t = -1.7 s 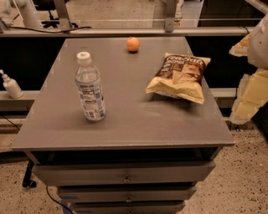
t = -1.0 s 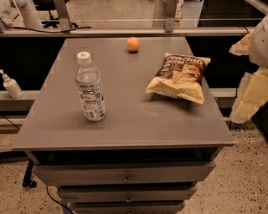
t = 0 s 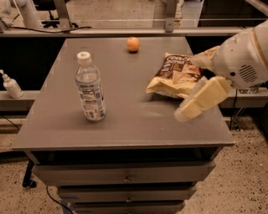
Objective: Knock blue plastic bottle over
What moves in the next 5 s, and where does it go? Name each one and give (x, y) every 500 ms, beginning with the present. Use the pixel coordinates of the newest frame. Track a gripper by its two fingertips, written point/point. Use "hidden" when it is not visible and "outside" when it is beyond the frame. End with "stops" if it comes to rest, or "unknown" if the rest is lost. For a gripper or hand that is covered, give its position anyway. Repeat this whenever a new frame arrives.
clear plastic bottle with blue label: (90, 89) (90, 89) (90, 89) (90, 89) (90, 89) (90, 89) (90, 89) (90, 89) (90, 85) (92, 77) (94, 65)
robot gripper: (178, 117)/(192, 60) (144, 118)/(167, 62) (131, 121)/(156, 65) (124, 126)/(147, 71) (107, 135)/(129, 82) (99, 131)/(123, 81) (88, 126)/(115, 79) (79, 120)/(105, 78) (80, 107)/(99, 76) (85, 93)/(97, 70) (88, 82)/(97, 57)

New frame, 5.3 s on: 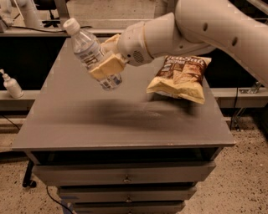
clear plastic bottle with blue label: (94, 57) (98, 67) (102, 77) (110, 90) (110, 102) (103, 108) (97, 107) (93, 114) (97, 115) stops
robot gripper: (90, 74)/(96, 49) (96, 83)/(101, 59) (101, 92)/(106, 69) (110, 105)/(114, 82) (111, 117)/(114, 93) (105, 124)/(109, 99) (99, 124)/(103, 99) (96, 132)/(102, 96) (95, 141)/(102, 89) (107, 137)/(118, 83) (137, 130)/(149, 71)

